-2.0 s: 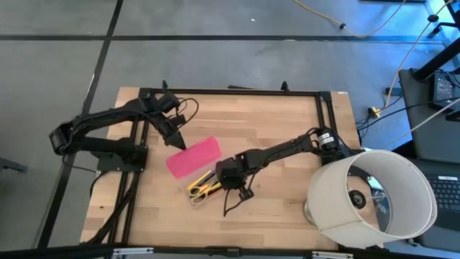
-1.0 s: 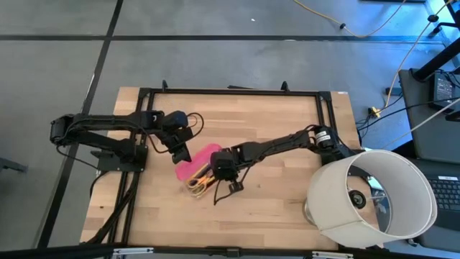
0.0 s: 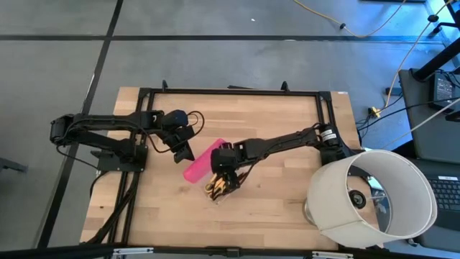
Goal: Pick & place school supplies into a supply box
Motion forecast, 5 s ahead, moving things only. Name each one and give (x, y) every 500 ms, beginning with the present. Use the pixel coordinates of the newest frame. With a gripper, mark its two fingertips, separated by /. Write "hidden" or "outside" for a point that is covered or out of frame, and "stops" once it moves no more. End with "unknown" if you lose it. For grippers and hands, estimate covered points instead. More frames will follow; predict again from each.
supply box with pink lid: (213, 171) (220, 175) (224, 179) (224, 179) (224, 179) (224, 179) (224, 176) (223, 163) (222, 149) (220, 143) (218, 142)
yellow-handled scissors: (218, 183) (229, 188) (233, 189) (233, 189) (233, 189) (233, 189) (232, 187) (229, 174) (225, 161) (221, 155) (218, 154)
robot's left gripper: (194, 160)/(194, 160) (197, 163)/(197, 163) (204, 166)/(204, 166) (197, 161)/(197, 161) (195, 168)/(196, 168) (199, 162)/(200, 162) (199, 162)/(199, 162) (198, 163)/(198, 163) (193, 158)/(193, 158) (196, 146)/(196, 146) (196, 144)/(196, 144)
robot's right gripper: (221, 176)/(219, 166) (222, 178)/(220, 168) (215, 175)/(214, 165) (226, 165)/(228, 155) (224, 152)/(225, 142) (225, 153)/(226, 147) (226, 153)/(227, 150) (222, 137)/(222, 137) (236, 124)/(236, 124) (237, 127)/(237, 127) (236, 129)/(239, 128)

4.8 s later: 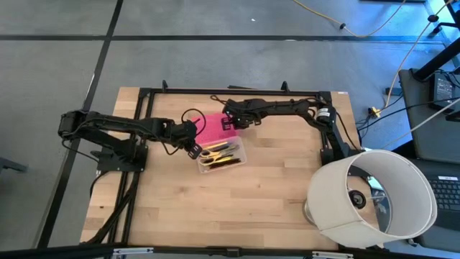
robot's left gripper: (196, 144)/(196, 144) (196, 144)/(196, 144) (191, 136)/(191, 136) (196, 117)/(196, 117) (198, 105)/(198, 105) (202, 107)/(202, 107) (204, 114)/(204, 114) (207, 120)/(207, 120) (207, 121)/(207, 121) stops
robot's right gripper: (237, 127)/(237, 127) (233, 126)/(239, 125) (226, 130)/(230, 124) (230, 169)/(230, 165) (239, 172)/(239, 171) (238, 173)/(238, 172) (233, 172)/(233, 172) (231, 175)/(231, 175) (230, 172)/(231, 172) (230, 170)/(230, 170) (230, 167)/(230, 167)

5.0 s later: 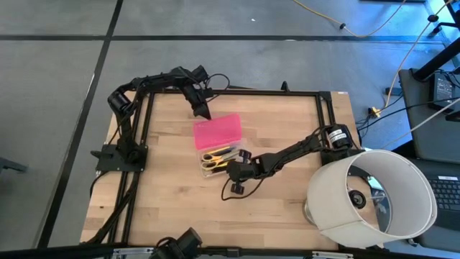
robot's left gripper: (211, 123)/(211, 123) (212, 126)/(212, 126) (212, 142)/(212, 142) (210, 146)/(210, 146) (208, 146)/(208, 146) (208, 143)/(208, 143) (196, 155)/(196, 155) (194, 153)/(194, 153) (195, 144)/(195, 144) (205, 130)/(205, 130) (209, 145)/(209, 145)
robot's right gripper: (230, 167)/(230, 167) (228, 166)/(228, 166) (227, 162)/(227, 162) (232, 171)/(233, 171) (238, 186)/(238, 186) (251, 155)/(251, 155) (247, 137)/(247, 137) (244, 149)/(244, 149) (247, 156)/(247, 156) (233, 144)/(233, 143) (227, 149)/(227, 149)

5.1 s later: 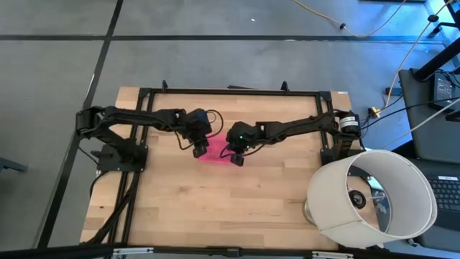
robot's left gripper: (208, 146)/(208, 146) (208, 151)/(208, 151) (207, 152)/(207, 152) (209, 141)/(209, 141) (182, 118)/(182, 118) (176, 124)/(176, 124) (175, 127)/(175, 127) (180, 129)/(180, 129) stops
robot's right gripper: (228, 150)/(228, 149) (230, 149)/(230, 149) (231, 149)/(231, 149) (227, 140)/(227, 140) (261, 141)/(261, 140) (277, 143)/(277, 142) (283, 144)/(283, 143) (286, 143)/(286, 142) stops

